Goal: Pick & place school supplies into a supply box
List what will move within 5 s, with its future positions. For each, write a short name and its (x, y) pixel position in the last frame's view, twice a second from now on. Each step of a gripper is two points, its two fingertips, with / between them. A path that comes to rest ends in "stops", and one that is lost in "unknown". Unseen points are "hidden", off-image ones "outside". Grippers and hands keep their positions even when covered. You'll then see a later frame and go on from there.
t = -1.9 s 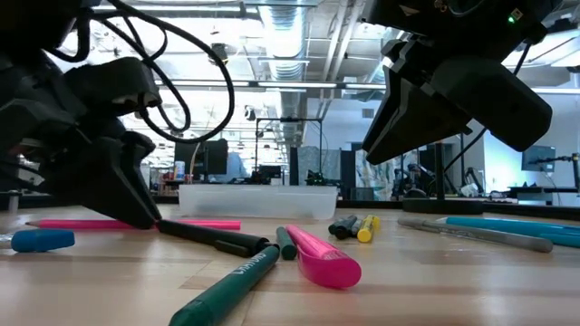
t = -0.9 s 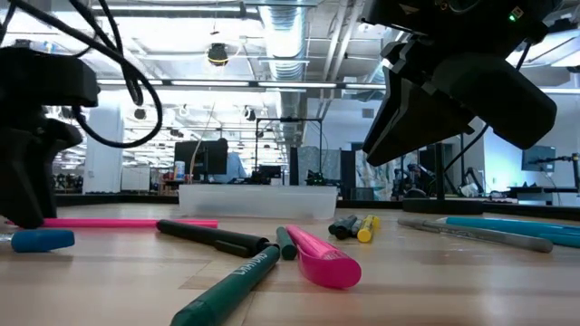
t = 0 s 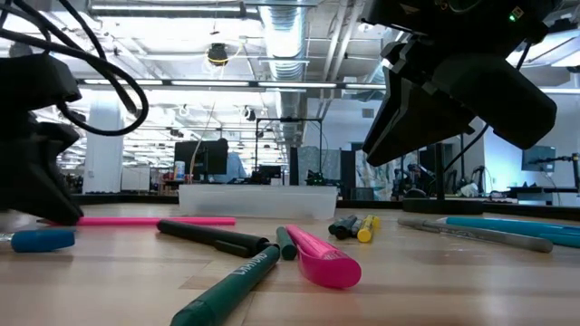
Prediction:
pink pencil: (137, 221) (156, 221) (147, 222) (150, 222) (151, 221) (151, 221) (155, 220) (164, 219) (179, 219) (194, 218) (207, 218)
robot's left gripper: (71, 232)/(71, 232) (87, 226)/(87, 227) (84, 215)/(84, 215) (89, 235)/(83, 240) (103, 252)/(102, 253) (94, 215)/(93, 215) (133, 192)/(130, 194) (136, 235)/(124, 245) (123, 243)/(123, 244) (137, 207)/(136, 208) (167, 195)/(167, 195)

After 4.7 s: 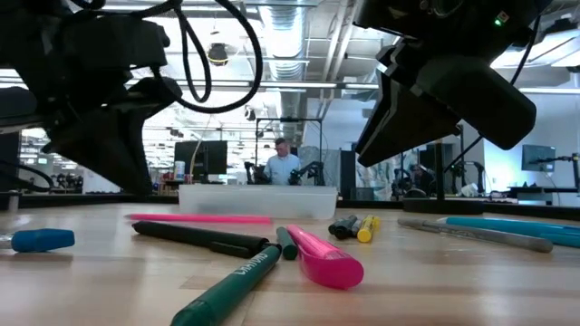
pink pencil: (199, 218) (212, 218) (223, 217) (223, 217) (223, 217) (220, 218) (208, 219) (217, 219) (232, 206) (256, 155) (261, 179)
yellow marker: (368, 229) (368, 229) (368, 229) (368, 229) (368, 229) (368, 229) (371, 229) (390, 230) (411, 229) stops
robot's left gripper: (150, 197)/(149, 197) (171, 199)/(170, 201) (167, 194)/(162, 199) (167, 194)/(162, 199) (169, 193)/(165, 198) (170, 193)/(166, 198) (172, 193)/(168, 197) (166, 198)/(161, 203) (166, 198)/(162, 202) (153, 192)/(150, 196) (134, 184)/(130, 189)
robot's right gripper: (362, 162)/(359, 152) (339, 148)/(338, 141) (281, 151)/(284, 150) (267, 198)/(271, 194) (265, 203)/(270, 200) (264, 230)/(268, 226) (276, 246)/(276, 245) (288, 227)/(288, 227) (294, 213)/(294, 213) (304, 157)/(304, 157) (298, 177)/(299, 176)

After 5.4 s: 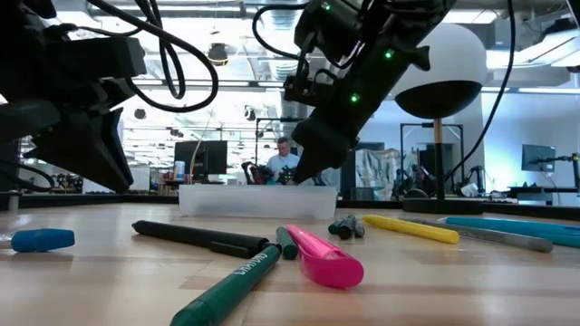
orange pencil with blue eraser: (18, 241) (18, 241) (18, 241) (18, 241) (20, 240) (26, 238) (41, 206) (119, 157) (212, 144) (247, 151) (254, 155)
robot's left gripper: (130, 186)/(126, 191) (73, 206)/(62, 210) (26, 188)/(3, 186) (54, 208)/(22, 208) (55, 247)/(9, 255) (48, 251)/(42, 252) (70, 229)/(65, 230) (218, 142)/(217, 143) (278, 144)/(279, 145) (317, 132)/(318, 133) (317, 132)/(319, 132)
robot's right gripper: (296, 180)/(301, 173) (321, 166)/(326, 153) (346, 151)/(350, 137) (348, 151)/(352, 138) (350, 153)/(354, 140) (350, 153)/(354, 141) (350, 153)/(353, 141) (350, 153)/(354, 141) (350, 153)/(354, 141) (351, 156)/(355, 145) (356, 158)/(359, 147)

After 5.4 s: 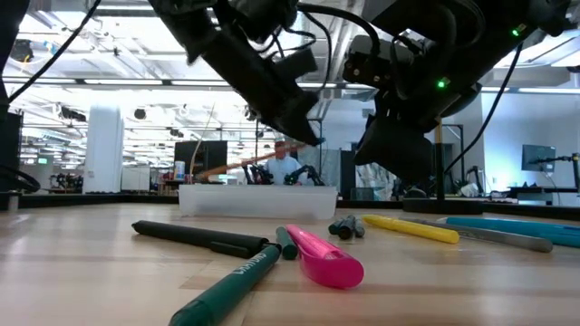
orange pencil with blue eraser: (259, 159) (255, 177) (250, 196) stops
lime green pen: hidden hidden hidden hidden hidden hidden hidden hidden hidden (536, 214) (489, 192)
robot's left gripper: (319, 142)/(320, 142) (320, 161)/(323, 163) (312, 166)/(317, 172) (262, 118)/(261, 122) (220, 125)/(215, 133) (217, 113)/(211, 120) (217, 114)/(212, 120) (214, 113)/(208, 119) (211, 117)/(204, 121) (212, 118)/(207, 122) (192, 135)/(191, 142)
robot's right gripper: (357, 161)/(360, 149) (360, 162)/(363, 150) (362, 162)/(365, 150) (457, 148)/(461, 142) (527, 165)/(533, 161) (566, 211)/(572, 202) (572, 229)/(578, 220) outside outside (554, 226)/(554, 226) (471, 188)/(471, 187)

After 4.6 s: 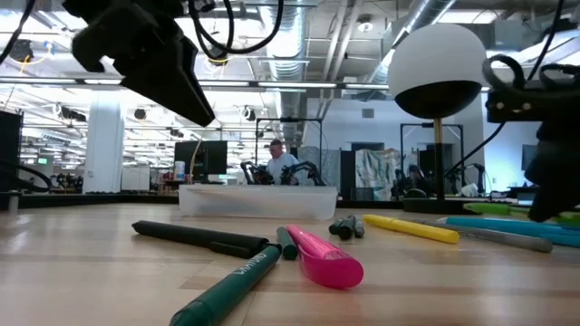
lime green pen: (536, 214) (454, 179) (348, 152) (287, 149) (280, 162) (276, 205) stops
pink highlighter: (324, 257) (324, 257) (324, 257) (324, 257) (324, 257) (324, 257) (324, 257) (324, 257) (324, 257) (345, 255) (375, 252)
dark green crayon: (286, 244) (286, 244) (286, 244) (286, 244) (286, 244) (286, 244) (286, 244) (286, 244) (286, 244) (300, 243) (321, 242)
robot's left gripper: (214, 120)/(211, 123) (188, 139)/(186, 148) (168, 146)/(167, 155) (158, 138)/(155, 147) (159, 137)/(157, 146) (159, 137)/(157, 146) (187, 129)/(167, 134) (195, 144)/(166, 143) (223, 190)/(194, 196) (226, 244)/(193, 253) (195, 275)/(190, 277)
robot's right gripper: (539, 216)/(539, 216) (433, 169)/(433, 169) (316, 152)/(316, 152) (278, 147)/(278, 147) (274, 147)/(275, 147) (272, 146)/(275, 147) (284, 154)/(284, 152) (340, 132)/(338, 128) (411, 59)/(403, 61) (420, 62)/(411, 64) (421, 67)/(412, 68)

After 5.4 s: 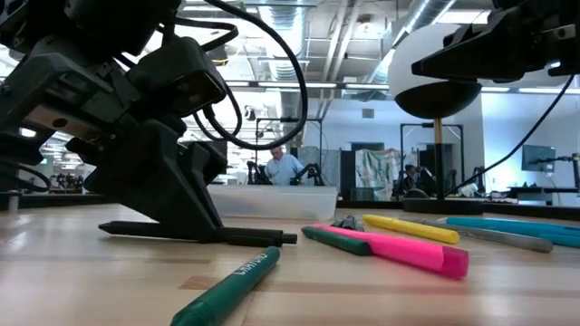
black pen: (198, 233) (217, 209) (235, 184) (254, 160) (257, 176) (260, 192) (263, 205) stops
robot's left gripper: (193, 279)/(187, 281) (201, 249)/(196, 251) (221, 207)/(219, 209) (269, 164)/(268, 165) (283, 167)/(283, 168) (282, 169)/(285, 172) (275, 147)/(272, 149) (252, 162)/(245, 168) (238, 147)/(230, 154) (233, 141)/(224, 149) (233, 141)/(225, 148)
robot's right gripper: (421, 68)/(412, 70) (423, 76)/(414, 77) (424, 78)/(415, 79) (424, 79)/(415, 80) (432, 101)/(422, 102) (434, 110)/(425, 112) (446, 132)/(441, 139) (482, 168)/(475, 174) (478, 205)/(476, 205) (480, 214)/(481, 214) (489, 220)/(491, 220)

